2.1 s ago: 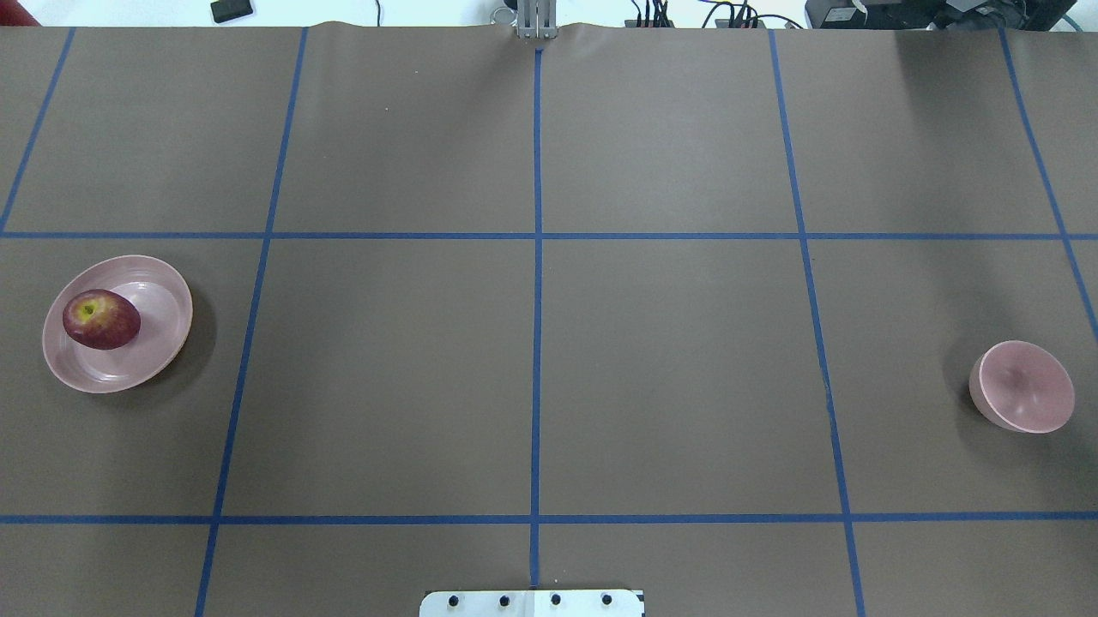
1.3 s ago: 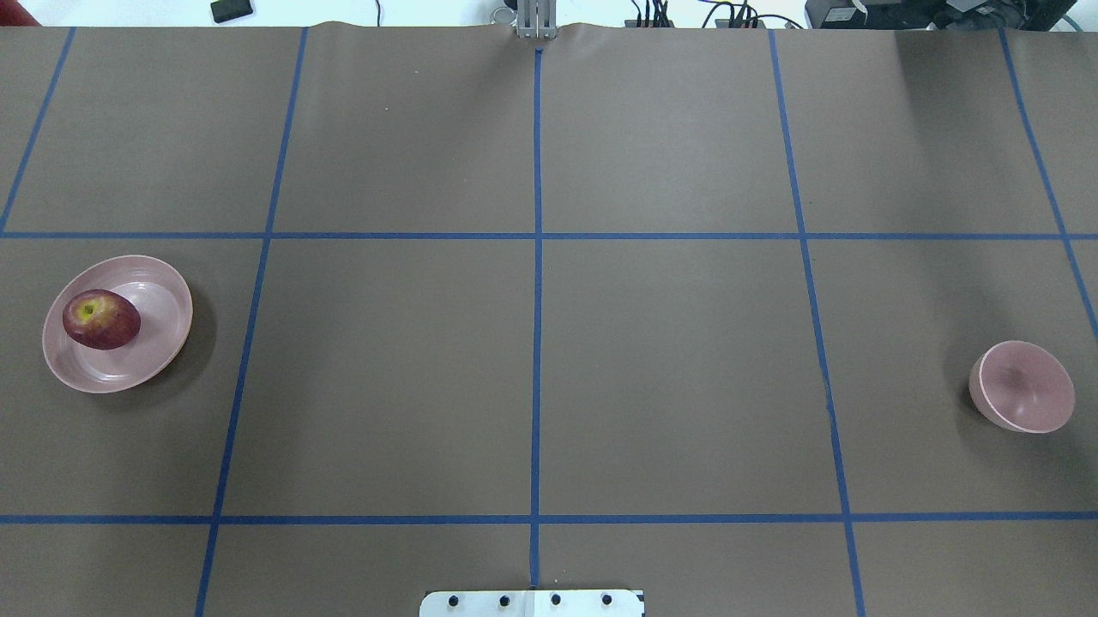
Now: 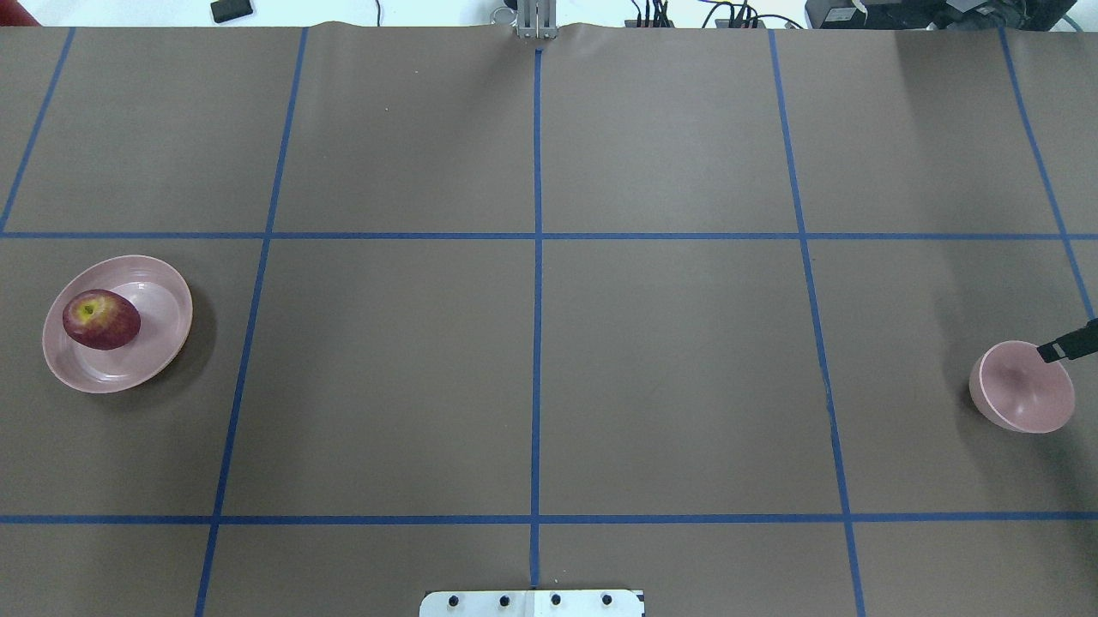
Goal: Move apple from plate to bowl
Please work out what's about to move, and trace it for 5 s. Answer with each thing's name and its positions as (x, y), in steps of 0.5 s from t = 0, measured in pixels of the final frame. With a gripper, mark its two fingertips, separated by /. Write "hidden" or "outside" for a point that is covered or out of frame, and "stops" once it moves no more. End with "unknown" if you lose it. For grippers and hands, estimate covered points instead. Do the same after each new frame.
small pink bowl: (1021, 387) (1017, 390) (1014, 393) (936, 359) (767, 282) (611, 222) (545, 236) (543, 247) stops
robot's left gripper: outside outside outside outside outside outside outside outside/(25, 264) (18, 279)/(84, 295) (29, 289)/(94, 304) (43, 306)/(107, 319)
robot's right gripper: (1030, 360)/(1070, 341) (1016, 385)/(1056, 365) (1017, 396)/(1038, 386) (1015, 361)/(1017, 360) (836, 270)/(838, 270) (632, 233)/(635, 234) (573, 251)/(576, 251) (561, 257)/(581, 258) (590, 238)/(650, 245) (623, 239)/(684, 248) (648, 237)/(708, 247)

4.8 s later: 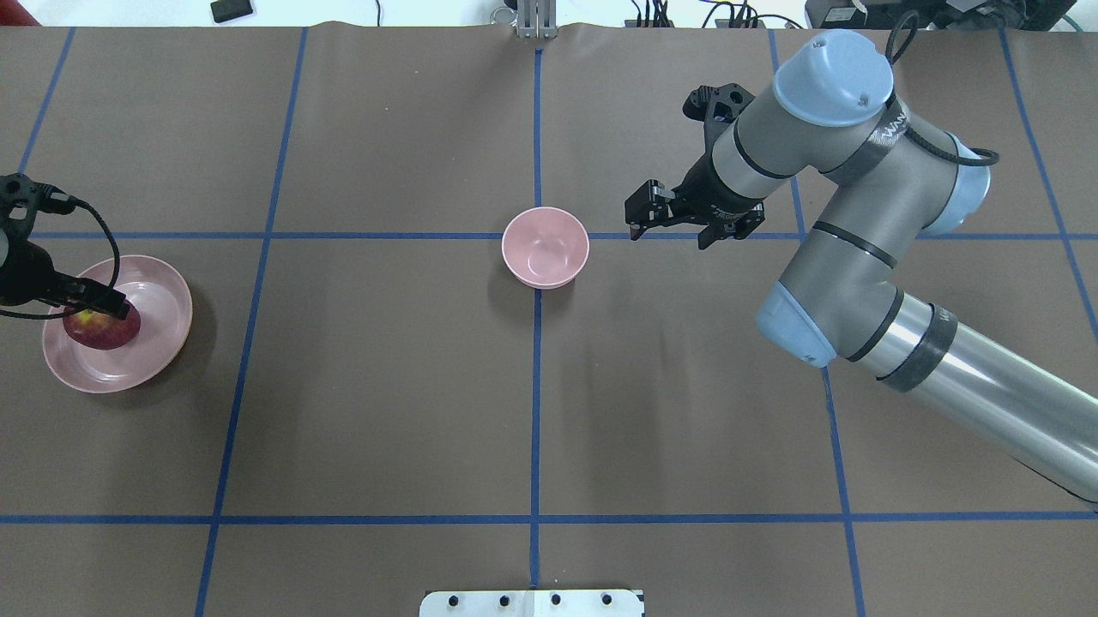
red apple: (101, 319) (103, 320) (112, 318) (161, 286) (315, 272) (464, 256) (551, 244) (552, 256) (552, 253) stops
robot's left gripper: (38, 301)/(102, 314) (53, 317)/(116, 330) (66, 319)/(119, 330) (115, 291)/(167, 298) (280, 266)/(333, 260) (436, 263)/(493, 254) (520, 252)/(574, 242) (522, 267)/(575, 259) (522, 264)/(574, 256) (520, 258)/(572, 250) (519, 255)/(570, 248)
robot's right gripper: (632, 238)/(693, 248) (677, 237)/(738, 248) (814, 230)/(872, 237) (975, 254)/(1028, 247) (1076, 298)/outside outside stops

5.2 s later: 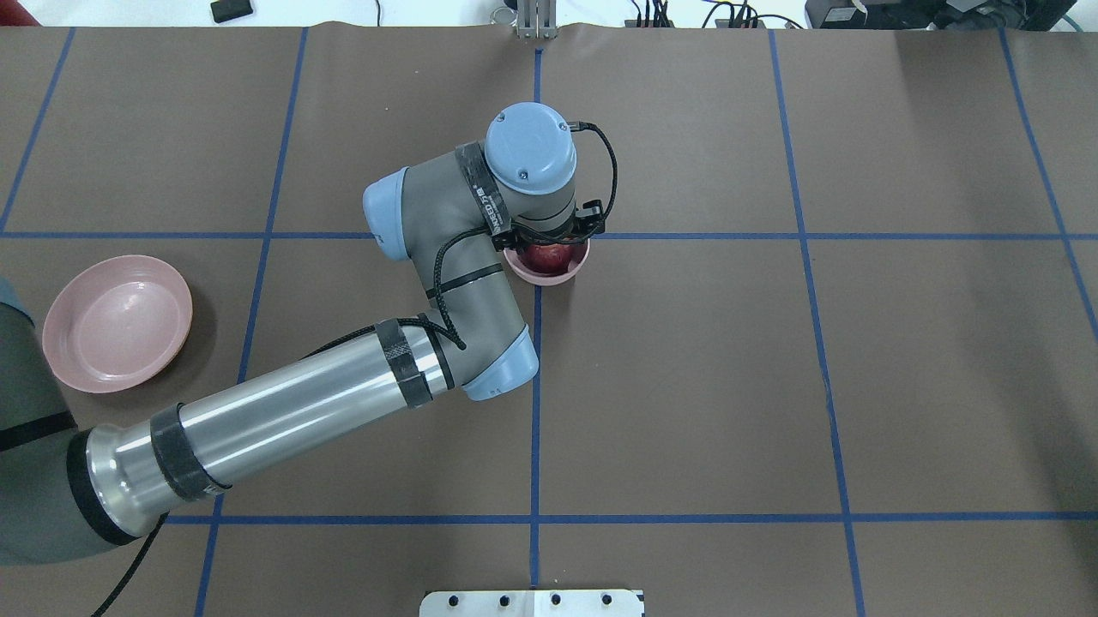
robot's left gripper: (516, 253)/(573, 245) (497, 251)/(561, 241) (315, 245)/(384, 243) (50, 205)/(118, 217) outside outside outside stops
robot's right gripper: outside outside outside outside (1092, 270)/outside (1090, 267)/outside (1092, 270)/outside (1093, 271)/outside (1086, 273)/outside stops

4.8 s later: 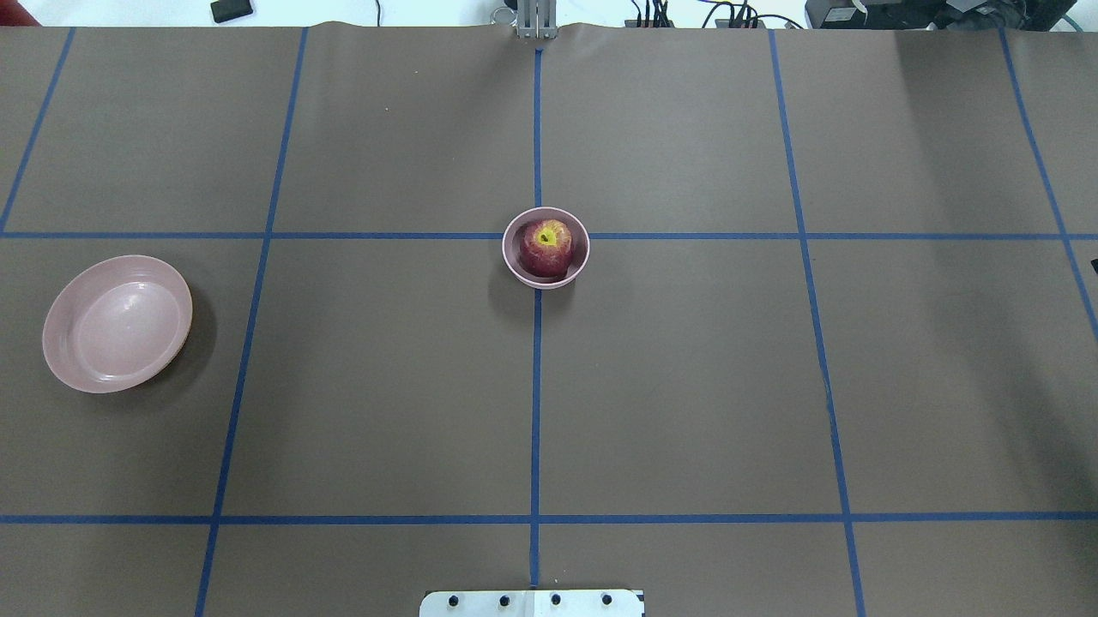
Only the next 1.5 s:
robot's right gripper: (1082, 275)/outside (1077, 277)/outside (1052, 281)/outside (1044, 274)/(1096, 256)

